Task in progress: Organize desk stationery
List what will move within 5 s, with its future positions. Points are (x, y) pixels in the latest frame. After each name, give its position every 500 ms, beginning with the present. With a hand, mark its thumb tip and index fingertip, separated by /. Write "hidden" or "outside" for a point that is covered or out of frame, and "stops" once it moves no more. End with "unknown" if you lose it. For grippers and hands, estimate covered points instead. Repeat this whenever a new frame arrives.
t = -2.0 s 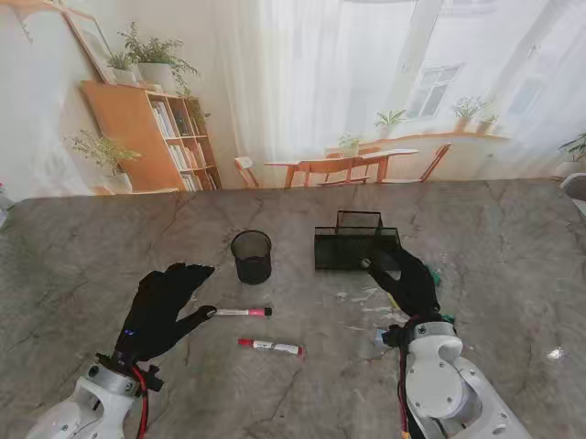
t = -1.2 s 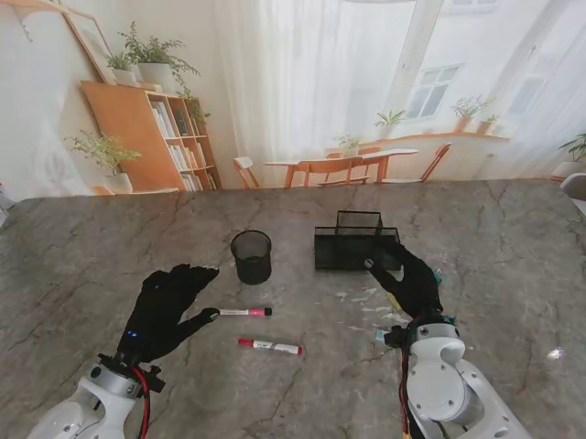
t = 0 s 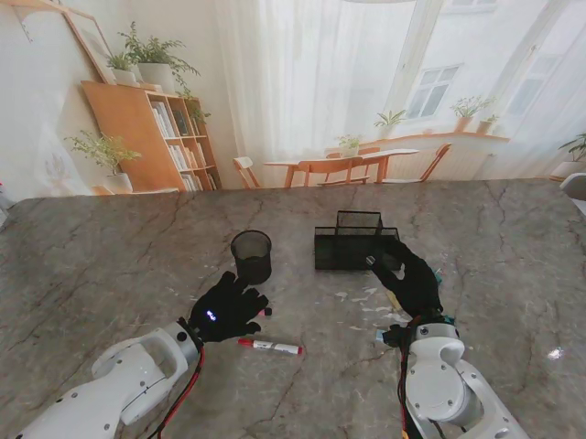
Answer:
pink marker with black cap: (242, 312) (242, 312) (242, 312) (243, 312) (245, 314) (245, 318) (245, 308) (252, 288) (252, 253) (246, 230) (248, 243)
left robot hand: (258, 328)/(266, 302) (255, 325)/(263, 301) (256, 320)/(261, 299) (257, 316)/(266, 301) (258, 316)/(268, 302) (257, 320)/(268, 304) (255, 310)/(264, 294) (259, 288)/(264, 272) (256, 250)/(260, 235) (248, 225)/(253, 212) (247, 240)/(251, 227)
right robot hand: (369, 259)/(380, 240) (368, 257)/(378, 240) (366, 256)/(375, 240) (372, 253)/(378, 238) stops

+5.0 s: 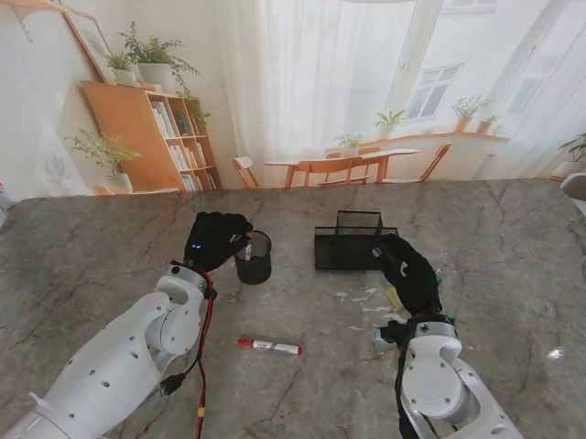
pink marker with black cap: (248, 243) (256, 252) stops
left robot hand: (247, 240)/(251, 227) (255, 247)/(248, 208) (270, 289)/(275, 246) (278, 331)/(291, 291) (279, 356)/(292, 321) (281, 357)/(294, 329) (283, 354)/(297, 333) (286, 351)/(299, 337) (287, 352)/(299, 336) (283, 353)/(294, 336) (279, 340)/(288, 321)

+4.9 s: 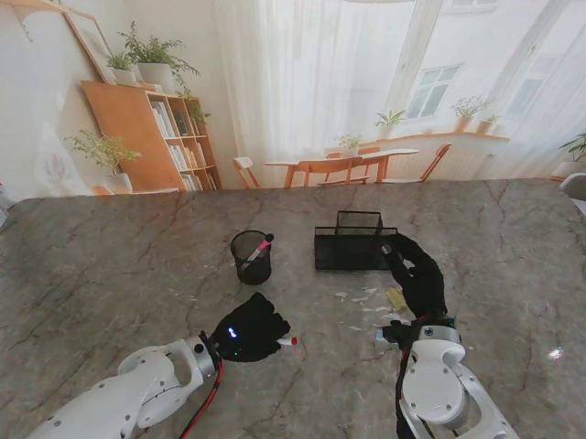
red and white marker: (266, 340) (273, 305) (271, 273) (265, 252) (259, 233) (250, 240) (254, 248) stops
left robot hand: (278, 347)/(288, 327) (285, 305)/(286, 286) (280, 270)/(278, 253) (272, 249)/(269, 233) (264, 230)/(261, 215) (262, 238)/(263, 214) (270, 247)/(268, 208) (272, 284)/(274, 240) (262, 296)/(265, 252) (250, 303)/(252, 259) (247, 305)/(248, 262)
right robot hand: (385, 248)/(388, 237) (385, 248)/(388, 237) (384, 248)/(387, 237) (381, 248)/(384, 237) (377, 249)/(381, 238) (379, 248)/(382, 238) (380, 249)/(383, 238) (361, 252)/(368, 240) (364, 282)/(366, 261) (372, 319)/(366, 287) (385, 342)/(377, 307)

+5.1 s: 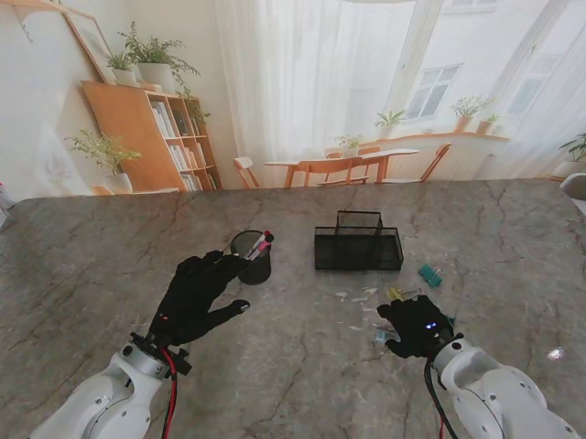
light blue binder clip: (385, 336) (385, 333) (383, 331) (380, 334) (359, 327) (347, 322) (348, 321) (349, 316) (349, 316) (350, 312) (373, 294)
right robot hand: (387, 344)/(379, 310) (386, 341)/(379, 312) (383, 340)/(375, 316) (380, 339)/(370, 320) (358, 335)/(348, 316) (348, 328)/(336, 312) (350, 326)/(335, 306) (351, 321)/(341, 306) (351, 320)/(341, 310) (351, 317)/(342, 316) (373, 301)/(363, 301)

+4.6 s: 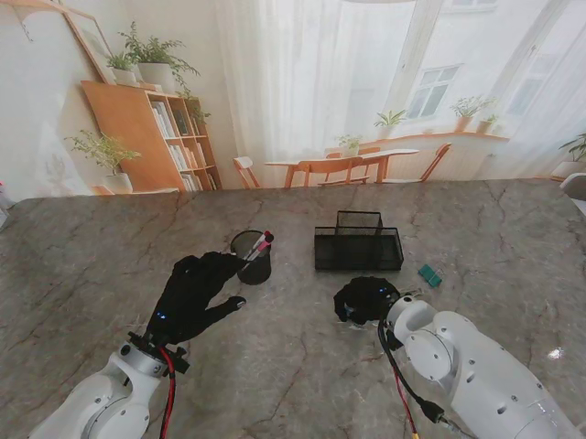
light blue binder clip: (351, 311) (379, 289) (407, 267) (409, 245) (398, 245) (389, 251) (386, 255) stops
right robot hand: (352, 316)/(342, 317) (380, 297)/(370, 296) (408, 276)/(397, 274) (409, 254)/(399, 250) (402, 251)/(388, 239) (396, 252)/(385, 237) (396, 253)/(384, 230) (393, 273)/(387, 248) (405, 302)/(400, 271) (431, 338)/(423, 299) (433, 345)/(425, 312)

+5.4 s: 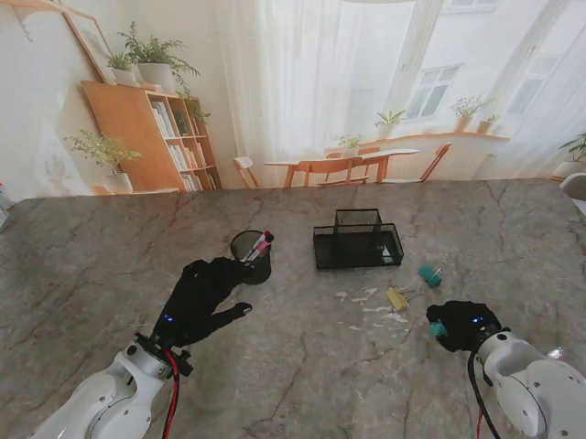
teal binder clip: (441, 328) (442, 327) (439, 314) (417, 261) (383, 226) (367, 213) (351, 201) (347, 200) (351, 207) (353, 211) (358, 221)
right robot hand: (439, 338)/(429, 317) (439, 336)/(432, 319) (435, 323)/(432, 308) (413, 270)/(411, 254) (380, 232)/(377, 218) (364, 220)/(360, 207) (348, 208)/(344, 196) (345, 207)/(340, 196) (349, 214)/(344, 203) stops

